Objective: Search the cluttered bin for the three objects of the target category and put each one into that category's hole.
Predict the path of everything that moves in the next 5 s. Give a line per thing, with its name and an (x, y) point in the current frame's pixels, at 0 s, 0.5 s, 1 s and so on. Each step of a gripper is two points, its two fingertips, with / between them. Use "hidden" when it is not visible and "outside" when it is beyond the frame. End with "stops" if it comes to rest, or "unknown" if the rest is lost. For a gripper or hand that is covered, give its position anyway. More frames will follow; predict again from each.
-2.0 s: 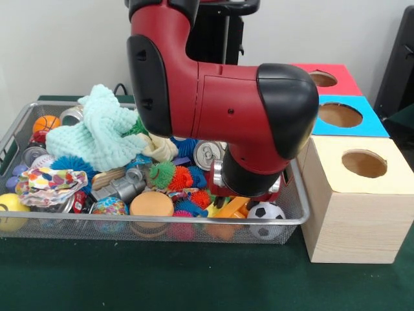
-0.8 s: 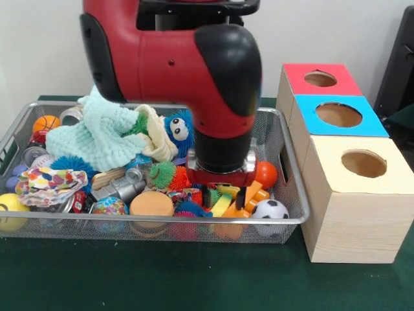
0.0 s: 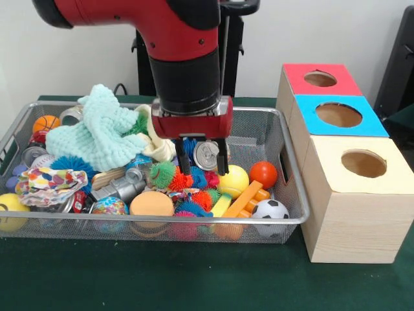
gripper: (215, 175)/(187, 176) (208, 160)/(180, 161) (144, 129)/(115, 130) (76, 124)/(47, 125) (101, 140)/(75, 143) (126, 148)/(100, 152) (151, 159)/(126, 165) (161, 172)/(137, 178) (162, 176)/(138, 182) (164, 173)/(140, 179) (158, 157)/(134, 164)

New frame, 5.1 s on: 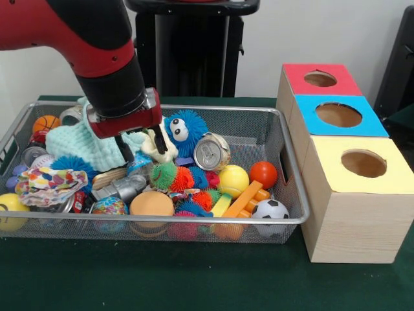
gripper: (155, 154)/(131, 161) (149, 146)/(124, 153) (151, 145)/(126, 152) (143, 133)/(119, 140) (121, 117)/(97, 124) (116, 115)/(93, 122) (126, 120)/(103, 127) (135, 131)/(113, 137) (117, 124)/(93, 130) (90, 109)/(63, 113) (95, 115)/(69, 119)

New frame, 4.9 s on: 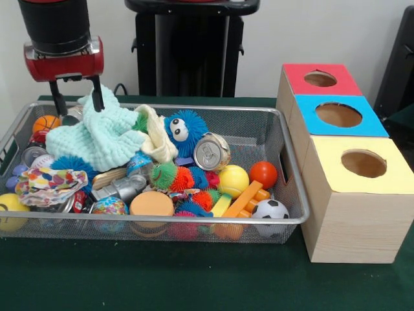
mint green cloth: (98, 134) (98, 134) (98, 134) (99, 135) (107, 135) (113, 137) (113, 138) (112, 137) (114, 134) (123, 132) (164, 129)
gripper: (91, 111)/(65, 115) (98, 129)/(72, 134) (91, 150)/(65, 154) (102, 149)/(78, 154) (132, 143)/(109, 150) (147, 148)/(132, 153) (136, 153)/(134, 154) (131, 154)/(130, 155) (126, 142)/(126, 142) (130, 124)/(130, 124) (172, 101)/(172, 101)

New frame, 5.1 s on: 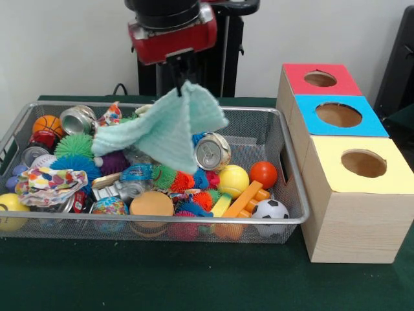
mint green cloth: (168, 129) (236, 121) (266, 117) (265, 117) (257, 117) (254, 115) (252, 115) (253, 115) (255, 114) (256, 113) (265, 109)
gripper: (186, 96)/(186, 96) (260, 75)/(260, 75) (297, 62)/(297, 62) (286, 63)/(286, 63) (271, 63)/(271, 63) (267, 61)/(267, 61) (262, 59)/(262, 59) (265, 59)/(265, 59) (270, 58)/(270, 58) (272, 57)/(272, 57) (284, 52)/(284, 52)

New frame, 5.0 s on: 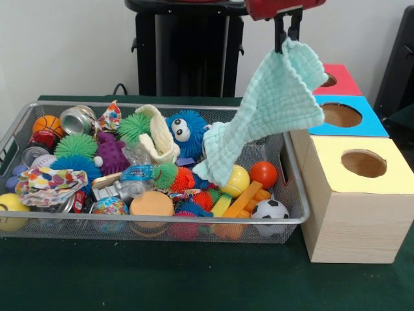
mint green cloth: (265, 109) (305, 91) (331, 80) (347, 72) (357, 61) (367, 54) (377, 63) (389, 94) (390, 109) (387, 89) (371, 67)
crushed gold soda can: (219, 148) (226, 152) (219, 141) stops
gripper: (284, 52)/(284, 52) (318, 38)/(318, 38) (351, 26)/(351, 26) (377, 14)/(377, 14) (386, 5)/(386, 5) outside outside outside outside outside outside

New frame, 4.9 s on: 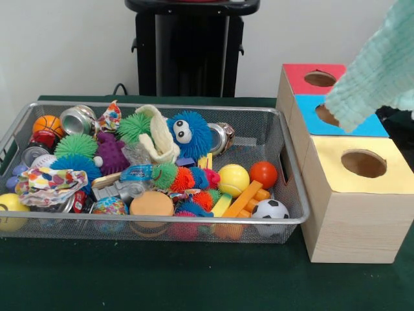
mint green cloth: (378, 69) (343, 58) (304, 90) (251, 138) (234, 159) (239, 165) (251, 167) (260, 170) (258, 171) (260, 170) (253, 166)
gripper: outside outside outside (257, 57)/(257, 57) (235, 94)/(235, 94) (248, 103)/(248, 103) (265, 107)/(265, 107) (269, 111)/(269, 111) (266, 113)/(266, 113) (270, 114)/(270, 114) (259, 105)/(259, 105)

